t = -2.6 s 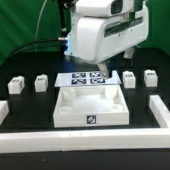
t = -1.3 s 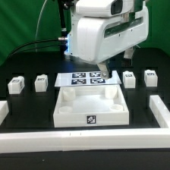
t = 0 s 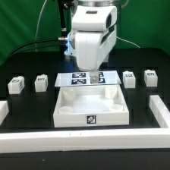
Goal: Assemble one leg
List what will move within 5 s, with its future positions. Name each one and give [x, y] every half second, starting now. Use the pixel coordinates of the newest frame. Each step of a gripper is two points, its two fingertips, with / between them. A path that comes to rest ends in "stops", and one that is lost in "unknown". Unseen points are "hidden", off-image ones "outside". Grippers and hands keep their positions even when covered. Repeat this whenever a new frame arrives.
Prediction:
white square tabletop: [91, 105] [91, 105] [91, 105] [91, 105] [89, 104] [88, 104] [92, 106] [103, 110] [114, 113] [123, 114] [123, 114]
gripper: [96, 81]/[102, 70] [95, 80]/[95, 70] [95, 93]/[94, 81] [94, 93]/[95, 83] [94, 89]/[94, 88] [94, 89]/[94, 88] [96, 90]/[96, 89] [109, 95]/[109, 94] [121, 99]/[121, 97] [122, 103]/[120, 94] [122, 105]/[119, 92]

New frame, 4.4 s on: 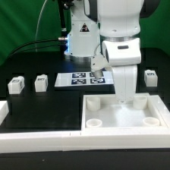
gripper: [122, 101]/[120, 95] [122, 105]/[119, 92] [123, 102]/[120, 89] [116, 79]/[117, 70] [112, 81]/[122, 72] [107, 80]/[128, 74] [120, 78]/[144, 75] [139, 74]/[162, 70] [136, 73]/[159, 70] [138, 69]/[160, 68] [139, 72]/[161, 71]

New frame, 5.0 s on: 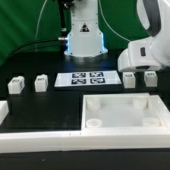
white table leg with tags: [151, 78] [151, 78] [151, 78] [150, 77] [150, 76] [148, 72] [142, 53] [144, 58] [149, 53] [148, 55] [148, 61]
gripper: [139, 72]/[161, 71] [141, 76]/[162, 75] [141, 79]/[162, 78] [143, 80]/[158, 79] [145, 80]/[155, 80] [142, 73]/[152, 72] [136, 55]/[147, 54] [139, 59]/[150, 58] [140, 45]/[153, 43] [142, 44]/[156, 43] [137, 59]/[150, 56]

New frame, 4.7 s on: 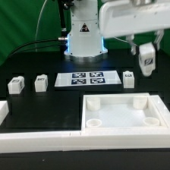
white table leg with tags: [147, 59] [149, 62] [145, 67] [141, 74] [139, 78] [144, 82] [154, 86] [153, 91] [150, 96] [152, 99] [152, 103]
gripper: [138, 54]/[151, 52] [139, 57]/[153, 55] [138, 57]/[151, 55] [132, 66]/[146, 64] [129, 67]/[142, 66] [138, 70]/[152, 69] [145, 75]/[159, 74] [142, 81]/[156, 80] [141, 86]/[155, 84] [144, 87]/[158, 86] [144, 92]/[157, 90]

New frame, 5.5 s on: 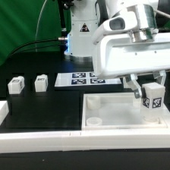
gripper: [144, 96]/[157, 94] [141, 98]/[158, 95] [136, 98]/[163, 94] [136, 88]/[163, 84] [143, 87]/[168, 80] [142, 81]/[167, 73] [136, 84]/[164, 76] [137, 86]/[165, 78] [137, 93]/[166, 85] [142, 93]/[161, 88] [145, 92]/[158, 89]

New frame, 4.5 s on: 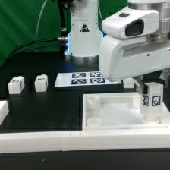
gripper: [142, 93]/[161, 88] [145, 92]/[158, 89] [145, 91]/[161, 90] [150, 89]/[164, 92] [151, 89]/[164, 93] [143, 90]/outside [139, 98]/outside [139, 100]/[167, 92] [145, 98]/[159, 94] [144, 97]/[160, 96] [145, 96]/[159, 99]

